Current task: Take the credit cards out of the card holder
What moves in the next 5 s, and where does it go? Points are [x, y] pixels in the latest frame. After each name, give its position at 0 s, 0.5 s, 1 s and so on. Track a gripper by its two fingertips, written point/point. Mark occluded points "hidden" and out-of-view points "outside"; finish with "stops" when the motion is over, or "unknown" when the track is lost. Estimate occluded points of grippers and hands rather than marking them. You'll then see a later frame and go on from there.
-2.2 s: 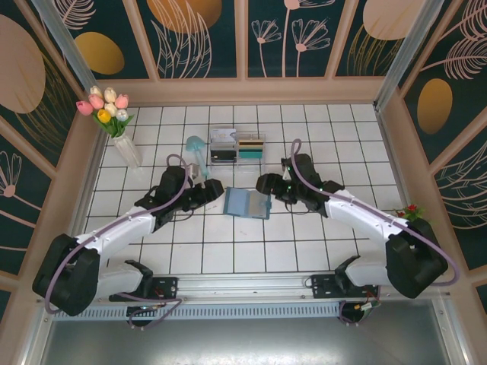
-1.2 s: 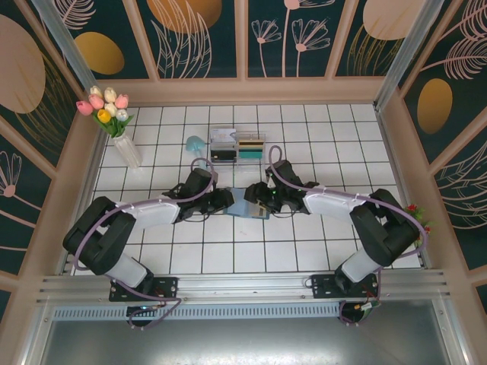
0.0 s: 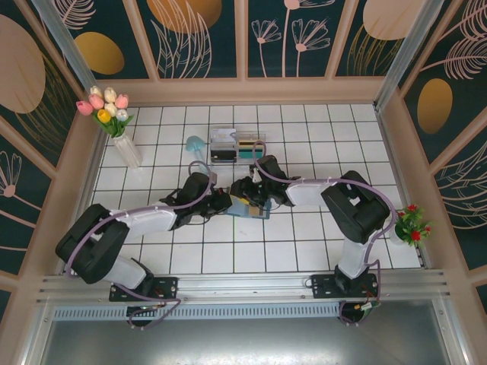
robot's right gripper: [230, 193]/[238, 198] [236, 187]/[244, 192] [247, 197]/[258, 202] [255, 200]/[266, 204] [248, 203]/[259, 206] [252, 208]/[265, 212] [252, 208]/[266, 212] [246, 205]/[259, 209] [250, 200]/[263, 205] stops

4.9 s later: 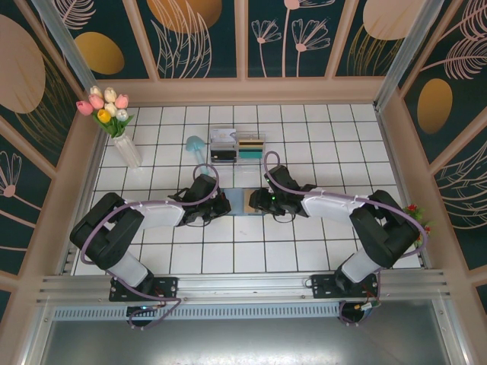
orange credit card: [253, 201] [252, 201] [252, 201] [252, 201] [252, 201] [252, 200] [247, 199] [237, 200] stops
robot's left gripper: [228, 208]/[229, 208] [228, 208]/[229, 208] [228, 208]/[228, 208] [228, 208]/[228, 208] [228, 208]/[228, 208] [228, 208]/[228, 208] [226, 209]/[226, 209] [223, 209]/[223, 208] [219, 201]/[220, 201] [224, 202]/[225, 201] [224, 204]/[224, 204]
robot's right gripper: [252, 203]/[263, 206] [252, 206]/[263, 210] [253, 205]/[262, 208] [252, 204]/[262, 208] [252, 207]/[262, 210] [249, 203]/[258, 206] [236, 196]/[244, 199] [230, 196]/[238, 200] [233, 193]/[241, 197] [242, 195]/[246, 197] [240, 200]/[244, 201]

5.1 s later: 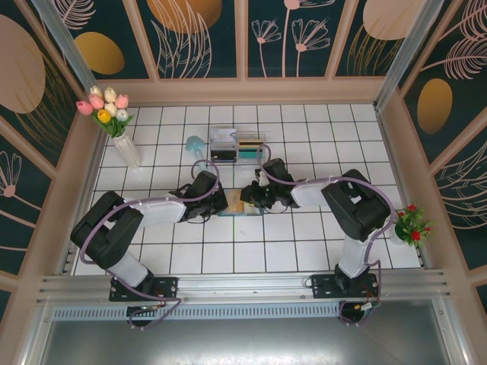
orange credit card: [235, 201] [236, 201] [238, 199] [244, 188] [249, 177] [246, 171] [239, 166] [233, 158] [233, 156] [245, 146] [255, 134]
robot's left gripper: [224, 204]/[224, 204] [224, 204]/[224, 204] [223, 205]/[224, 205] [228, 202]/[229, 202] [226, 171]/[234, 165] [239, 172]/[242, 167] [240, 164]/[240, 164] [230, 150]/[230, 150] [228, 152]/[228, 152] [201, 175]/[214, 161] [188, 184]/[209, 175]
robot's right gripper: [240, 199]/[243, 201] [240, 201]/[241, 201] [246, 200]/[247, 200] [257, 193]/[257, 193] [261, 177]/[262, 178] [250, 169]/[251, 169] [248, 168]/[249, 170] [237, 161]/[238, 165] [234, 162]/[234, 162] [256, 151]/[256, 151] [261, 140]/[261, 139]

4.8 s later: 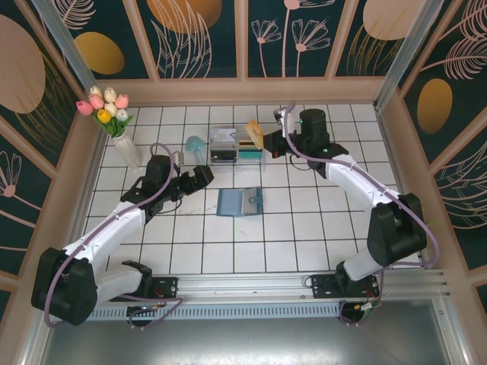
orange credit card: [255, 134] [254, 135] [253, 137] [251, 140] stops
robot's left gripper: [192, 185]/[211, 174] [185, 184]/[207, 177] [187, 181]/[210, 175] [187, 184]/[210, 177] [188, 185]/[211, 178] [189, 185]/[211, 178] [190, 186]/[212, 178] [192, 189]/[214, 182] [203, 200]/[224, 195] [208, 198]/[223, 193] [221, 207]/[230, 203]
robot's right gripper: [261, 139]/[262, 139] [262, 139]/[263, 138] [260, 138]/[260, 137] [258, 143]/[258, 142] [258, 141]/[258, 141] [257, 146]/[257, 143] [255, 143]/[255, 138] [253, 146]/[256, 140] [252, 176]/[261, 175] [245, 197]/[251, 199] [245, 202]/[250, 204]

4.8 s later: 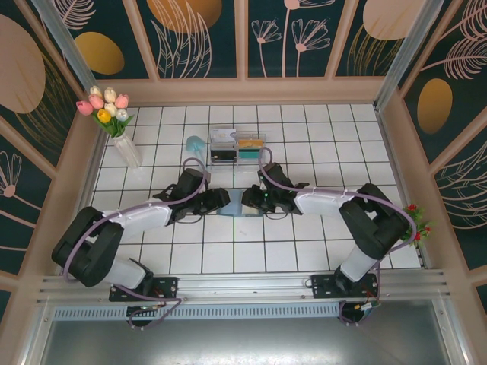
robot's left gripper: [217, 205]/[228, 200] [226, 204]/[234, 200] [224, 205]/[235, 201] [231, 205]/[238, 202] [228, 206]/[235, 204] [228, 206]/[235, 204] [228, 207]/[235, 204] [227, 207]/[235, 204] [227, 207]/[235, 204] [221, 198]/[225, 196] [215, 204]/[218, 203]
robot's right gripper: [243, 201]/[249, 203] [247, 203]/[252, 205] [250, 203]/[255, 205] [252, 202]/[257, 204] [257, 201]/[262, 204] [256, 208]/[262, 210] [257, 209]/[264, 212] [258, 190]/[265, 193] [249, 193]/[256, 195] [233, 188]/[237, 191] [234, 197]/[239, 199]

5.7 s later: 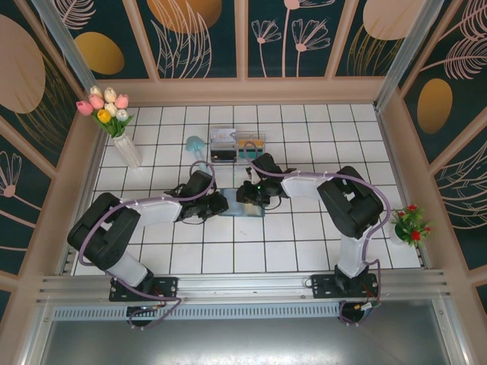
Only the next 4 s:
robot's left gripper: [223, 208]/[226, 207] [232, 208]/[234, 207] [227, 201]/[230, 200] [172, 167]/[200, 160] [121, 182]/[149, 169] [110, 195]/[137, 181] [119, 180]/[147, 172] [129, 172]/[157, 167] [125, 170]/[152, 163]
robot's right gripper: [238, 200]/[244, 201] [239, 199]/[244, 200] [239, 193]/[245, 194] [292, 136]/[310, 142] [340, 154]/[367, 167] [348, 175]/[373, 188] [334, 170]/[361, 176] [332, 165]/[359, 170] [333, 164]/[359, 170]

